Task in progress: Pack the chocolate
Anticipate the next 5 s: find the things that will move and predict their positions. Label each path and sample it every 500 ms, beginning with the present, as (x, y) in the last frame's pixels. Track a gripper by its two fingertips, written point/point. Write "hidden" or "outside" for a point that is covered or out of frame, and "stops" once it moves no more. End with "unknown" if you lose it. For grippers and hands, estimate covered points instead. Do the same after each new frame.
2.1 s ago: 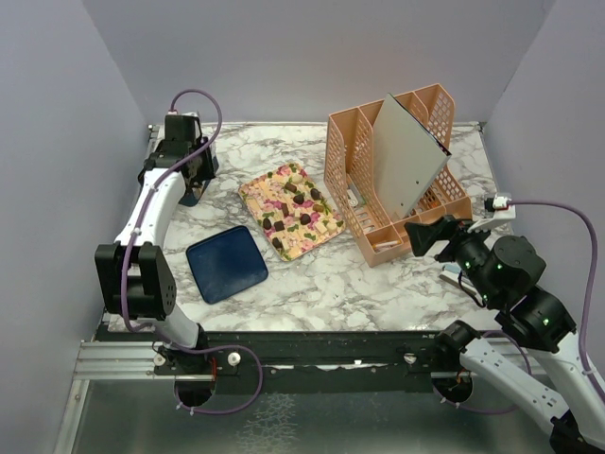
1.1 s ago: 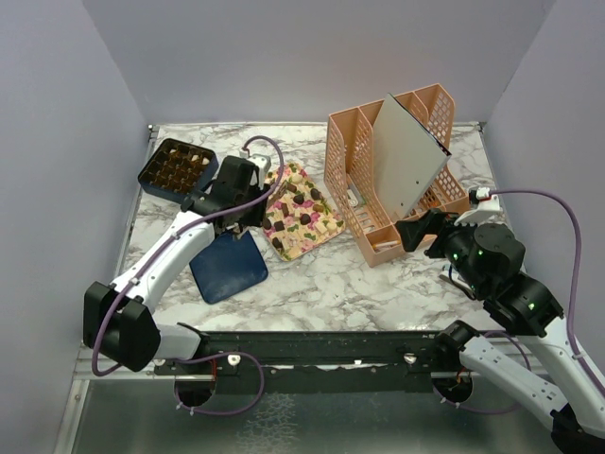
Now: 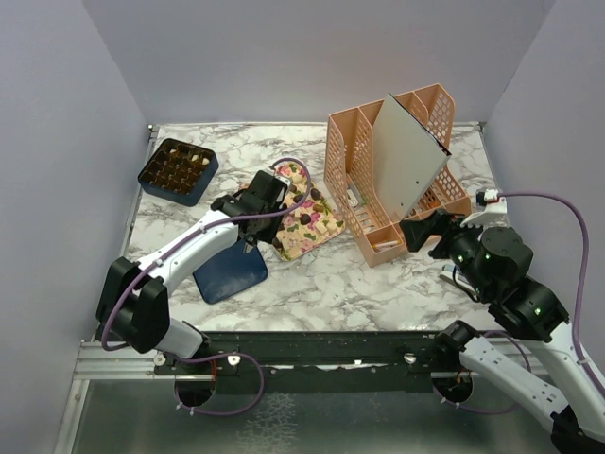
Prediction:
metal tongs: (268, 228) (268, 229) (266, 223) (247, 204) (207, 188) (197, 183) (198, 181) (209, 187) (228, 196) (244, 209) (254, 223)
brown rectangular chocolate: (285, 209) hidden hidden hidden hidden hidden hidden hidden hidden (199, 166) (199, 166)
robot's left gripper: (259, 231)/(270, 236) (262, 230)/(271, 234) (259, 223)/(267, 226) (243, 201)/(251, 202) (199, 192)/(206, 191) (195, 191)/(203, 190) (193, 188)/(204, 186) (194, 183)/(205, 181) (209, 192)/(221, 192) (243, 218)/(254, 219) (248, 233)/(260, 236)

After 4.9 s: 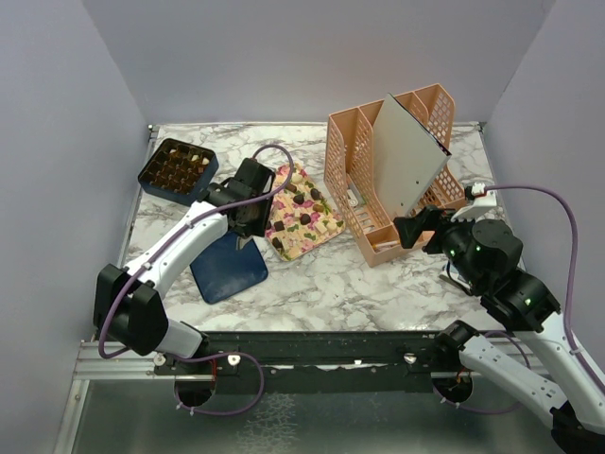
metal tongs: (255, 222) (251, 227) (253, 233) (255, 234) (256, 236) (255, 222) (237, 199) (202, 180) (188, 174) stops
robot's left gripper: (249, 229)/(261, 232) (246, 232)/(258, 235) (246, 238)/(259, 241) (250, 241)/(262, 244) (252, 242)/(261, 245) (251, 231)/(260, 233) (230, 197)/(239, 198) (194, 186)/(203, 184) (183, 183)/(192, 181) stops
robot's right gripper: (397, 218)/(429, 218) (395, 217)/(428, 217) (393, 216)/(425, 215) (390, 214)/(422, 214) (391, 215)/(423, 215) (391, 216)/(423, 215) (387, 216)/(419, 215) (380, 223)/(411, 223) (384, 224)/(416, 224) (387, 229)/(418, 228) (390, 228)/(421, 228)

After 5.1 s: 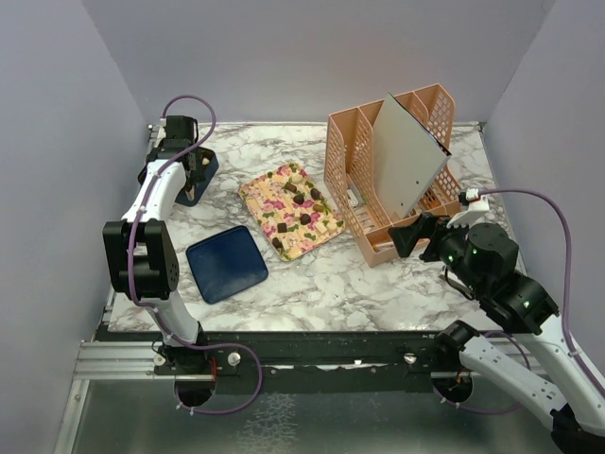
metal tongs: (188, 172) (201, 180) (233, 198) (259, 218) (268, 232) (269, 235) (270, 239) (270, 242) (266, 234) (251, 208) (195, 177)
robot's left gripper: (182, 183)/(194, 180) (189, 184)/(200, 181) (224, 195)/(236, 195) (259, 227)/(270, 229) (260, 240)/(273, 242) (262, 242)/(276, 245) (260, 243)/(274, 246) (263, 247)/(272, 249) (262, 241)/(271, 243) (245, 212)/(253, 213) (193, 182)/(201, 180)

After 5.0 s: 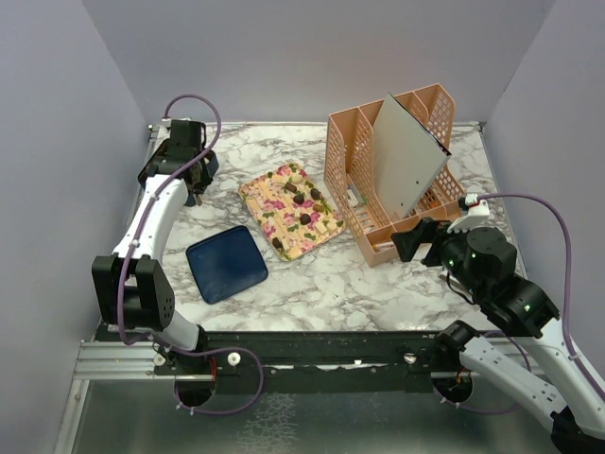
metal tongs: (195, 177) (174, 173) (175, 172) (174, 171) (199, 185) (236, 209) (252, 233) (260, 251) stops
robot's left gripper: (192, 182)/(200, 180) (171, 183)/(180, 180) (171, 180)/(182, 176) (170, 180)/(183, 175) (198, 183)/(210, 180) (231, 215)/(243, 216) (247, 240)/(259, 243) (251, 258)/(264, 263) (250, 259)/(263, 264) (253, 258)/(265, 264) (255, 257)/(267, 262)

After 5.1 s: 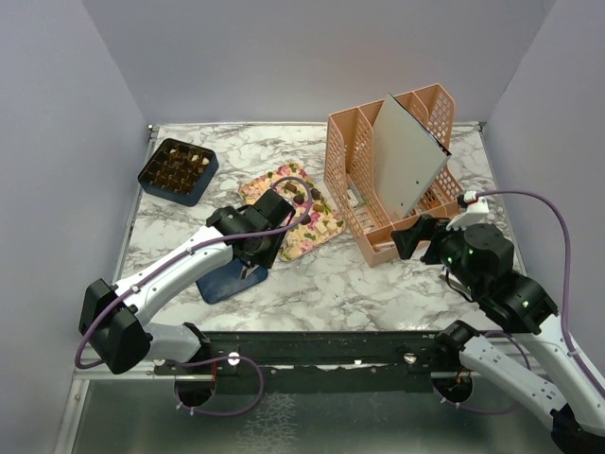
metal tongs: (263, 253) (263, 253) (263, 253) (263, 254) (263, 252) (252, 224) (221, 183) (183, 166) (170, 163) (171, 165) (183, 169)
robot's left gripper: (255, 256)/(268, 262) (255, 255)/(267, 261) (253, 257)/(266, 263) (254, 256)/(267, 262) (255, 257)/(265, 262) (260, 229)/(269, 233) (215, 186)/(224, 187) (172, 166)/(181, 164) (160, 174)/(168, 171) (161, 174)/(173, 171) (165, 169)/(175, 165)

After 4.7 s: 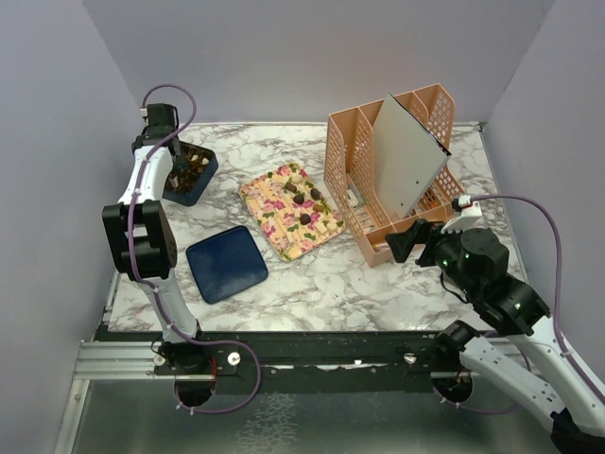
metal tongs: (171, 165) (191, 172) (222, 193) (256, 224) (275, 229) (281, 227) (283, 230) (282, 230) (282, 230) (282, 230) (265, 203)
robot's left gripper: (163, 173)/(175, 169) (174, 174)/(184, 171) (221, 196)/(232, 195) (253, 235)/(264, 236) (271, 250)/(283, 253) (270, 251)/(284, 255) (273, 254)/(286, 258) (273, 254)/(286, 259) (276, 256)/(285, 259) (276, 256)/(284, 259) (254, 222)/(263, 224)

